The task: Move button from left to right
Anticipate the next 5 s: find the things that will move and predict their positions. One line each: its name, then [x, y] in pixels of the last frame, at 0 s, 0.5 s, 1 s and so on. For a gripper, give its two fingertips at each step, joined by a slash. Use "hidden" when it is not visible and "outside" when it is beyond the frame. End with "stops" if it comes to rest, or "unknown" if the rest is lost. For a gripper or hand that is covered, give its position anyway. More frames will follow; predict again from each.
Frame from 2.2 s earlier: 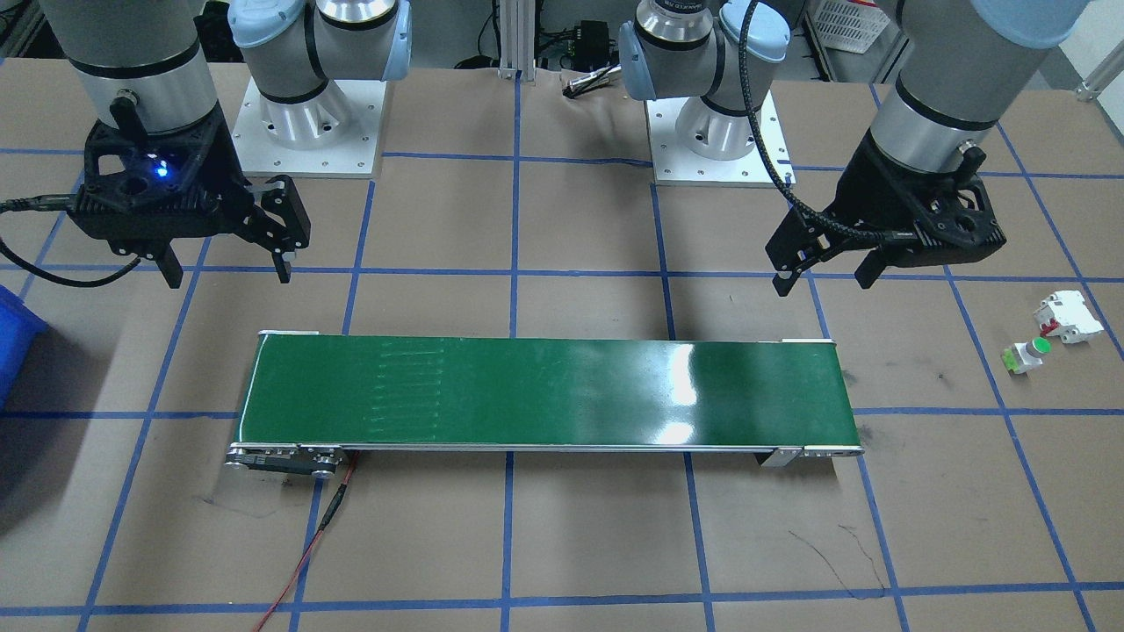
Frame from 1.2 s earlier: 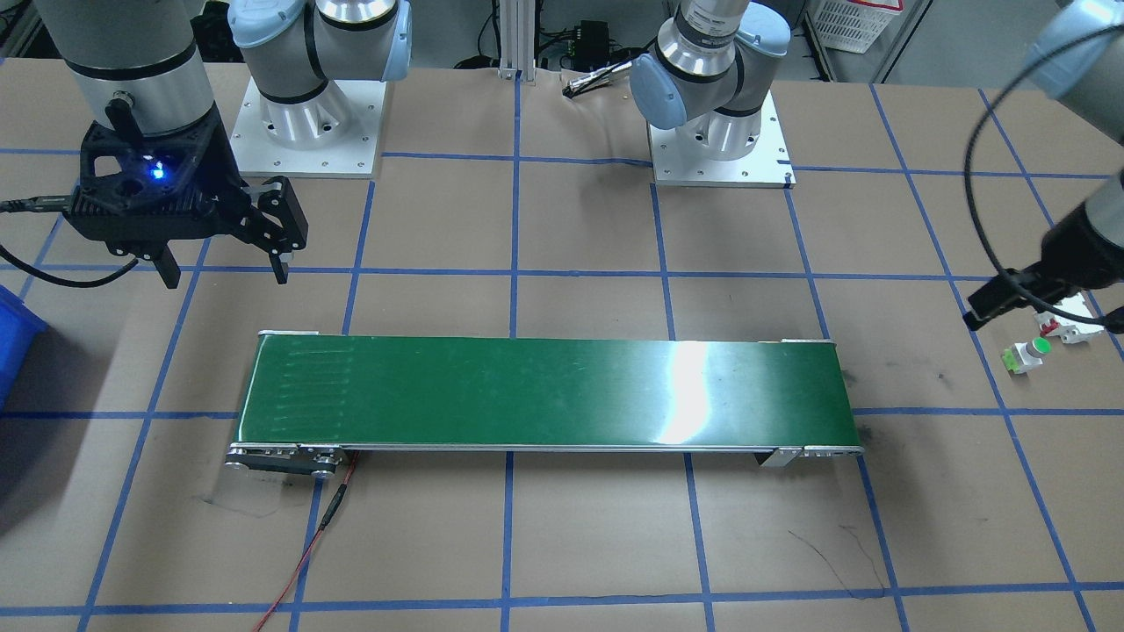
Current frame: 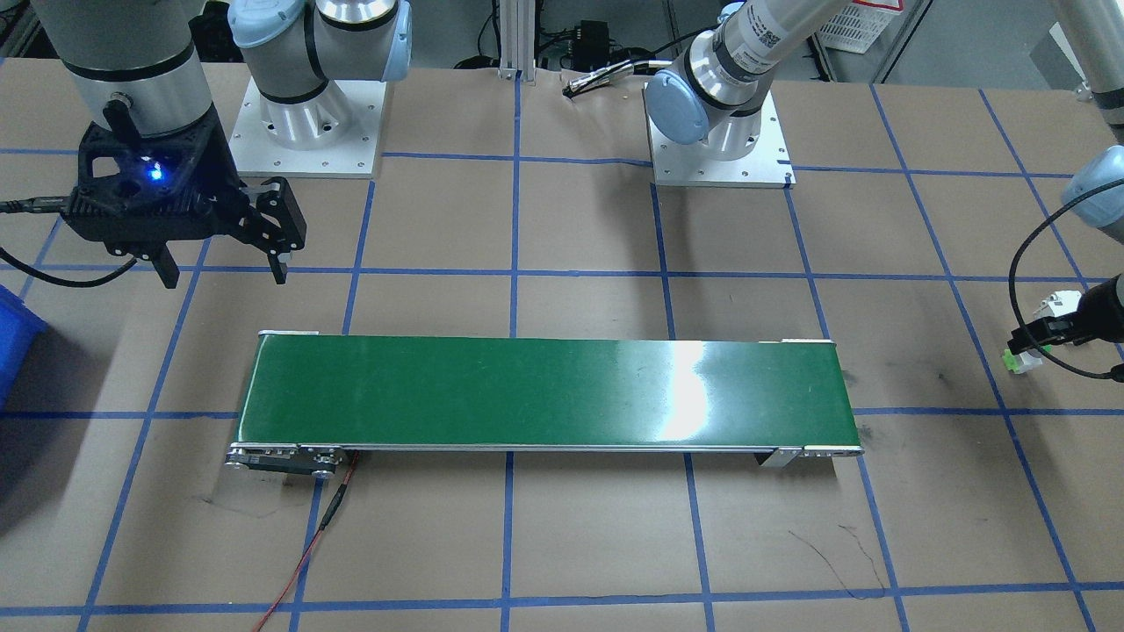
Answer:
green push button with white body: [1026, 355] [1026, 355] [1026, 355] [1026, 355] [1026, 355] [1027, 354] [1029, 353] [1031, 351] [957, 375] [881, 395] [849, 391]
right gripper: [1012, 351]/[1050, 349] [1008, 357]/[1043, 353] [1007, 361]/[1039, 355] [1007, 362]/[1038, 355] [1008, 363]/[1037, 355] [1010, 362]/[1038, 353] [1013, 359]/[1040, 350] [1016, 357]/[1043, 348] [943, 379]/[969, 371] [868, 398]/[893, 390] [838, 395]/[859, 384]

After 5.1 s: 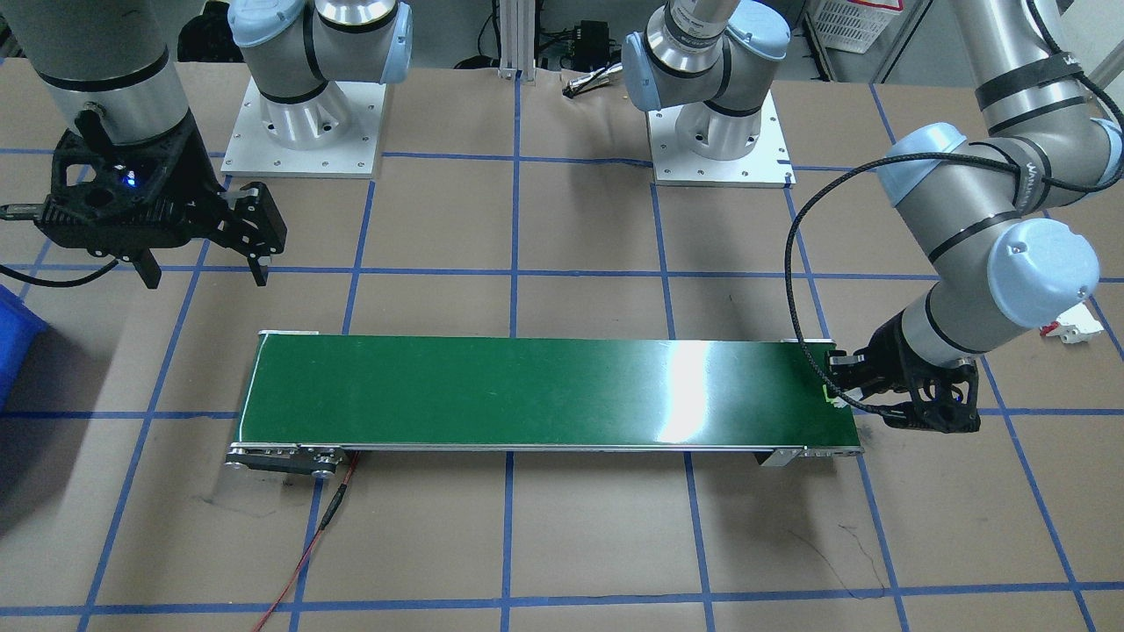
green push button with white body: [843, 390] [835, 388] [803, 387] [763, 387] [721, 387] [673, 388] [630, 386] [585, 385] [539, 385] [492, 386] [449, 386]
left gripper: [151, 288]/[262, 284] [151, 288]/[262, 284] [153, 288]/[264, 285] [156, 289]/[267, 286] [169, 293]/[278, 288] [211, 308]/[314, 294] [298, 361]/[392, 344] [366, 389]/[445, 371] [417, 394]/[475, 380] [467, 399]/[505, 388] [446, 400]/[480, 388]
right gripper: [832, 395]/[852, 383] [823, 392]/[845, 381] [797, 374]/[837, 365] [766, 352]/[828, 344] [757, 337]/[837, 329] [808, 344]/[891, 332] [820, 340]/[902, 328] [833, 338]/[916, 325] [848, 338]/[931, 322] [863, 337]/[945, 318] [869, 337]/[950, 317]

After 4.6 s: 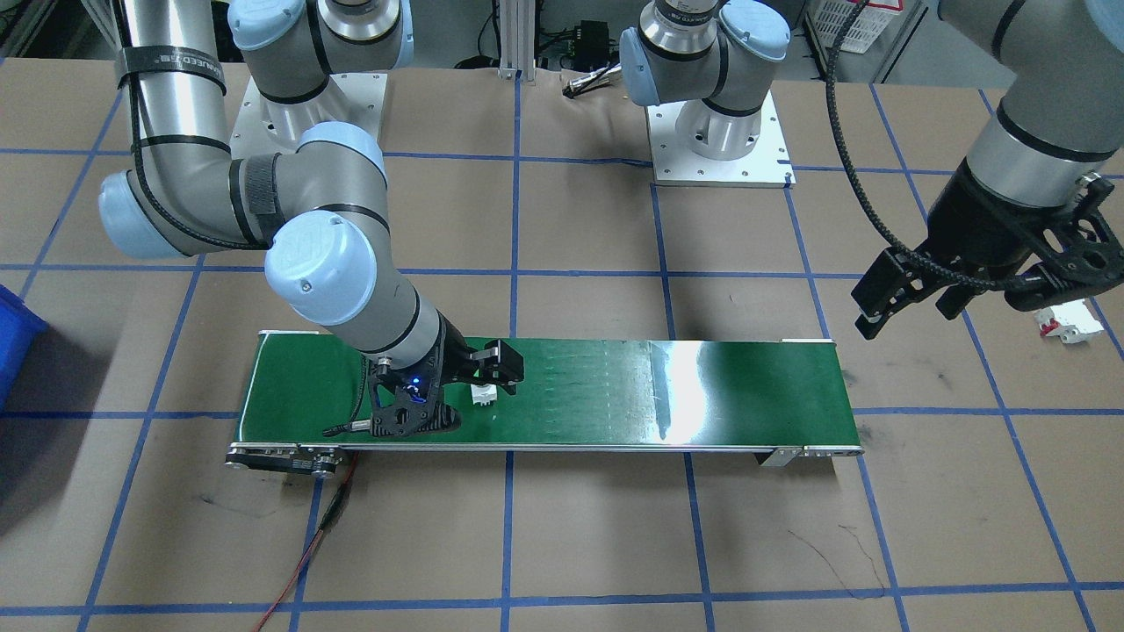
green push button with white body: [483, 386] [441, 386] [408, 390] [383, 397] [281, 401] [7, 355] hidden hidden hidden hidden hidden
left gripper: [478, 400]/[511, 390] [438, 400]/[472, 387] [403, 403]/[436, 389] [373, 407]/[403, 393] [265, 412]/[305, 399] [0, 360]/[21, 349] outside outside outside outside outside

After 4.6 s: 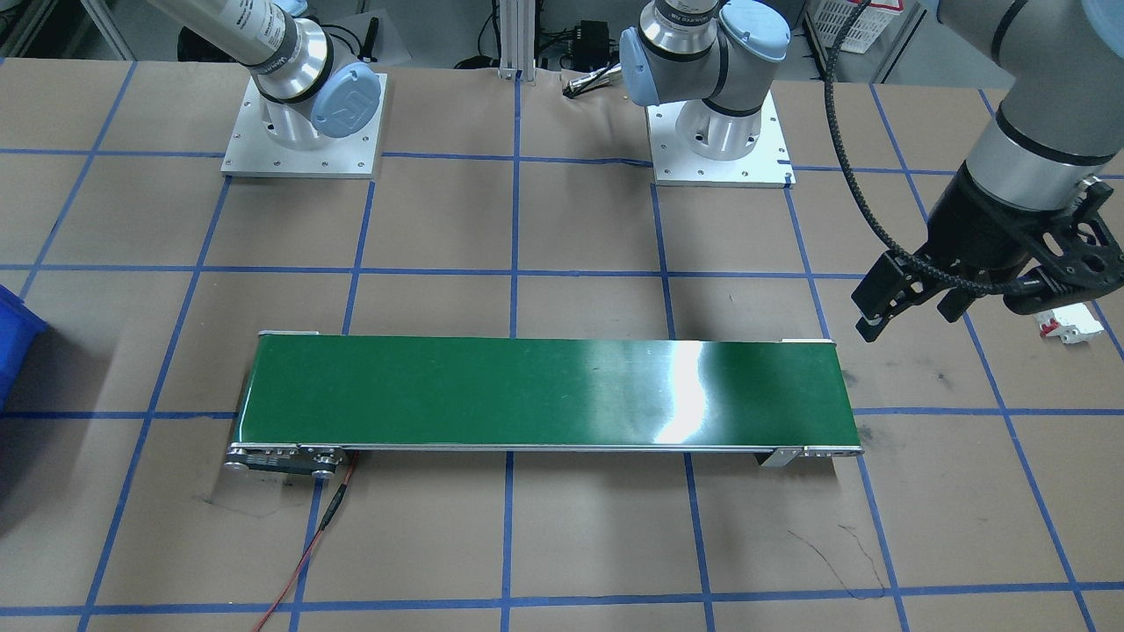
left gripper: outside outside outside outside outside outside outside [185, 265]/[298, 263] [194, 270]/[307, 267] [204, 275]/[316, 271] [203, 279]/[316, 275]
right gripper: [866, 341]/[948, 320] [865, 341]/[947, 320] [865, 341]/[946, 320] [864, 340]/[945, 319] [864, 340]/[946, 319] [864, 339]/[946, 318] [832, 339]/[916, 322] [801, 339]/[886, 327] [796, 338]/[883, 327] stops

